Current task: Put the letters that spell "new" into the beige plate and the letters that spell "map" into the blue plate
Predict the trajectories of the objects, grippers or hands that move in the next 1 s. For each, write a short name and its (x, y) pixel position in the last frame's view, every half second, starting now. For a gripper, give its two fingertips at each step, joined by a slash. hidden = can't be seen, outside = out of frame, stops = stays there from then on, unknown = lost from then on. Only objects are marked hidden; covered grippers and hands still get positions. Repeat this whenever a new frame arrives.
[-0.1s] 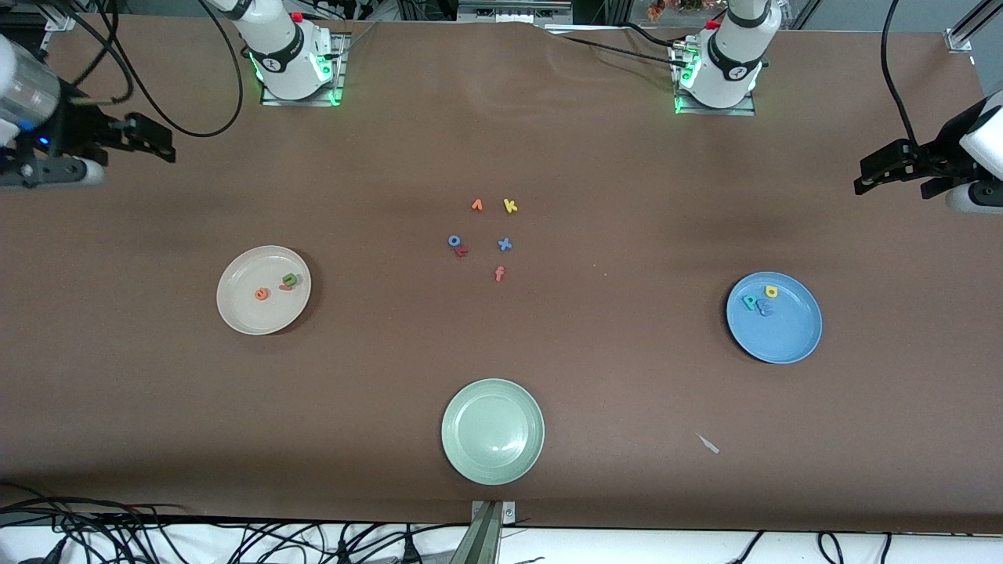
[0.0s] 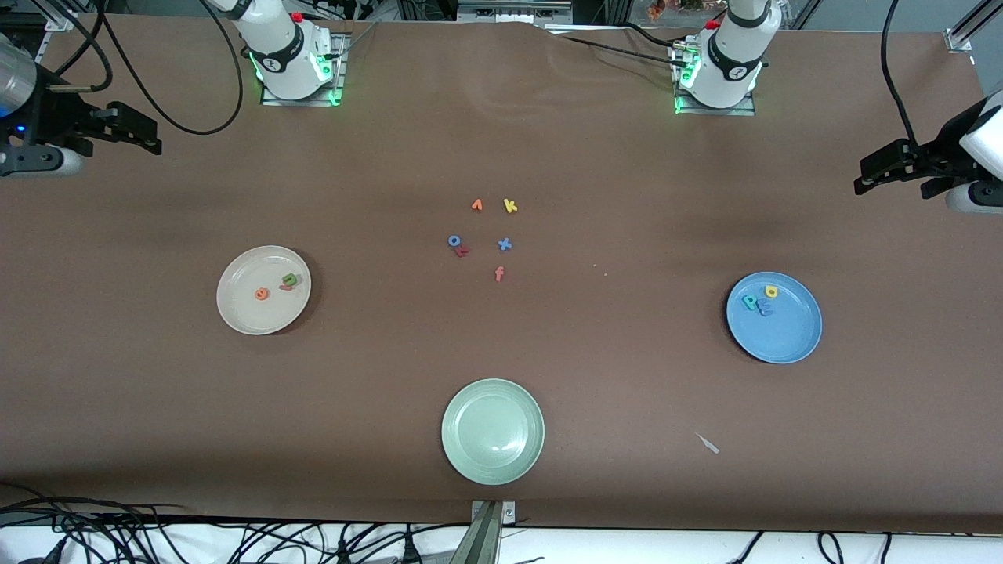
robot's right gripper: (96, 152)/(158, 150) (89, 164)/(151, 162) (88, 169)/(150, 169)

